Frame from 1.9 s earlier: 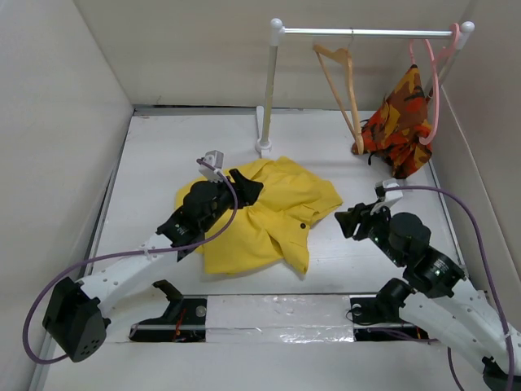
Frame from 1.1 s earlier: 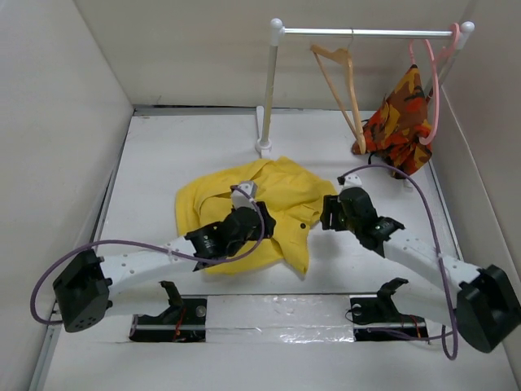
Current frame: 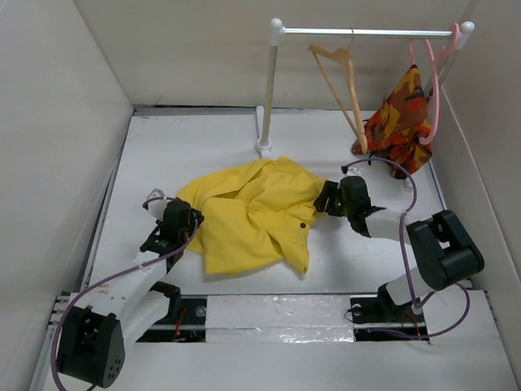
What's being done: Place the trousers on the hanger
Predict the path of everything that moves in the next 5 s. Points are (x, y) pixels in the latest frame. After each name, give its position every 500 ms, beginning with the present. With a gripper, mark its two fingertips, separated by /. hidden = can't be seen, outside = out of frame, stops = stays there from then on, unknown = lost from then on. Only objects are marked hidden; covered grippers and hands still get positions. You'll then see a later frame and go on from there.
yellow trousers: (257, 213) (256, 213) (273, 208) (301, 218) (303, 223) (303, 223) (291, 214) stops
robot's left gripper: (189, 221)/(197, 212) (200, 208)/(204, 204) (197, 185)/(200, 183) (202, 192)/(216, 185) (203, 226)/(212, 220) (211, 219)/(213, 218) (186, 144)/(189, 142) (162, 137)/(174, 127) (213, 200)/(223, 195) (158, 203)/(166, 185) (152, 203)/(156, 182)
robot's right gripper: (315, 202)/(328, 204) (323, 201)/(323, 201) (348, 180)/(348, 180) (391, 180)/(391, 180) (379, 174)/(381, 174) (300, 232)/(315, 223) (286, 250)/(300, 241) (296, 246)/(309, 240) (308, 234)/(309, 233) (288, 241)/(294, 238) (285, 248)/(297, 239)

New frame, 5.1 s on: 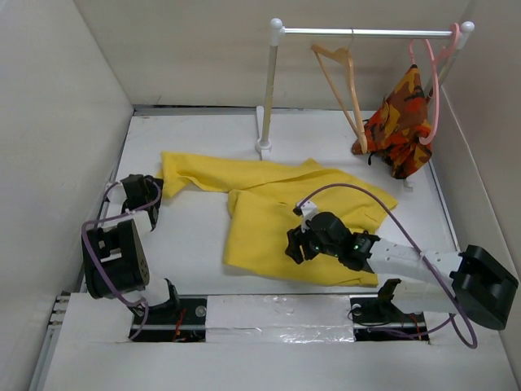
yellow trousers: (290, 217) (285, 216) (275, 208) (271, 203) stops
robot's left gripper: (154, 201)/(158, 181) (148, 165)/(149, 163) (125, 119)/(127, 116) (132, 111)/(134, 108) (134, 138)/(144, 125) (176, 180)/(184, 171) (210, 208)/(225, 199) (228, 215)/(230, 214) (246, 223)/(250, 222) (237, 198)/(252, 196) (187, 167)/(202, 161)
robot's right gripper: (285, 251)/(297, 242) (262, 274)/(277, 254) (251, 263)/(267, 242) (268, 271)/(284, 251) (270, 269)/(283, 255) (298, 238)/(305, 235) (358, 201)/(380, 212) (373, 209)/(387, 221) (385, 212)/(385, 212) (358, 184)/(369, 189) (232, 254)/(241, 243)

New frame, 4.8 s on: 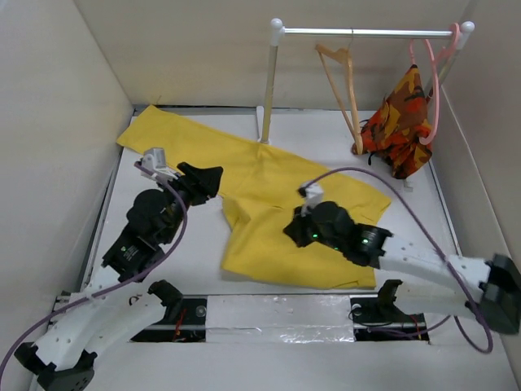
yellow trousers: (269, 201) (269, 201) (270, 201) (272, 198) (276, 193) stops
robot's left gripper: (207, 172)/(221, 168) (170, 164)/(186, 158) (170, 171)/(186, 165) (186, 173)/(201, 167) (253, 208)/(262, 207) (266, 250)/(278, 249) (297, 253)/(305, 254) (295, 249)/(297, 249) (285, 242)/(293, 242) (243, 201)/(250, 199) (226, 211)/(233, 209)
robot's right gripper: (283, 229)/(283, 229) (206, 266)/(215, 247) (227, 267)/(232, 253) (250, 226)/(250, 226) (337, 229)/(337, 229) (347, 218)/(348, 218) (341, 213)/(345, 214) (340, 212)/(345, 212) (341, 209)/(355, 210) (300, 211)/(300, 211) (246, 207)/(255, 198)

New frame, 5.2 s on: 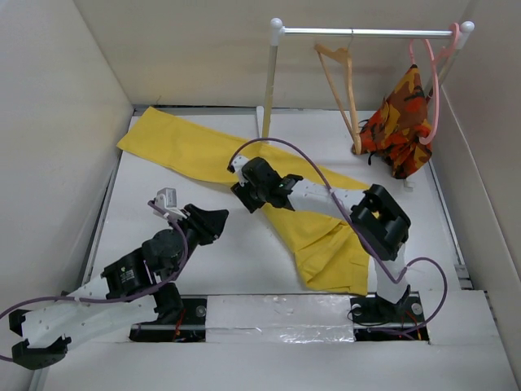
yellow trousers: (276, 193) (276, 193) (276, 193) (278, 194) (281, 196) (270, 215) stops
robot's left gripper: (221, 212)/(227, 210) (223, 215)/(230, 213) (225, 216)/(232, 214) (227, 216)/(235, 214) (233, 215)/(241, 213) (243, 212)/(252, 210) (238, 227)/(249, 223) (176, 178)/(187, 164) (161, 176)/(173, 165) (158, 171)/(169, 163) (159, 168)/(166, 162)
robot's right gripper: (245, 204)/(254, 195) (245, 199)/(253, 190) (250, 202)/(257, 195) (259, 199)/(259, 199) (270, 184)/(270, 184) (315, 167)/(315, 167) (324, 206)/(324, 206) (313, 217)/(332, 209) (355, 190)/(355, 190) (350, 205)/(364, 211) (347, 188)/(359, 193)

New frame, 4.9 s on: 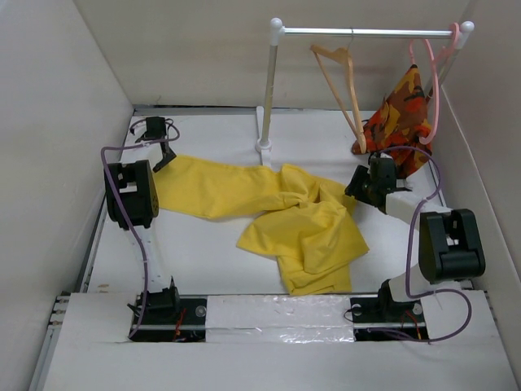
yellow trousers: (270, 217) (270, 216) (269, 215) (270, 215) (284, 208) (287, 198) (287, 191) (287, 191) (287, 191) (287, 191) (284, 189)
robot's left gripper: (159, 168)/(167, 162) (160, 165)/(161, 164) (155, 161)/(166, 151) (158, 160)/(169, 151) (166, 156)/(167, 155) (136, 126)/(137, 124) (140, 112)/(148, 103) (213, 139)/(215, 137) (259, 240)/(272, 238) (266, 245)/(279, 242) (250, 223)/(253, 222)
robot's right gripper: (347, 190)/(359, 195) (355, 194)/(355, 194) (353, 191)/(363, 196) (355, 192)/(355, 192) (385, 180)/(385, 180) (405, 185)/(405, 185) (410, 175)/(423, 189) (389, 170)/(389, 170) (355, 188)/(356, 188) (350, 195)/(353, 195) (349, 197)/(354, 196)

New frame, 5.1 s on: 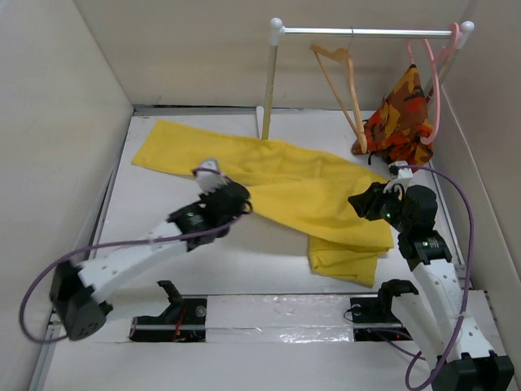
yellow trousers: (283, 188) (275, 196) (270, 200) (265, 201) (265, 201) (265, 201) (265, 201) (266, 200) stops
robot's left gripper: (232, 199)/(235, 198) (112, 166)/(114, 164) (75, 195)/(78, 191) (99, 165)/(112, 151) (152, 156)/(168, 148) (157, 146)/(167, 139) (139, 151)/(149, 141) (140, 152)/(151, 141) (142, 152)/(154, 142) (103, 215)/(108, 205) (110, 224)/(115, 212)
robot's right gripper: (348, 197)/(354, 196) (336, 207)/(347, 204) (331, 213)/(342, 210) (339, 209)/(339, 209) (341, 207)/(345, 207) (368, 208)/(379, 213) (386, 201)/(395, 210) (390, 192)/(390, 192) (365, 179)/(381, 190) (345, 210)/(345, 210) (335, 219)/(336, 218)

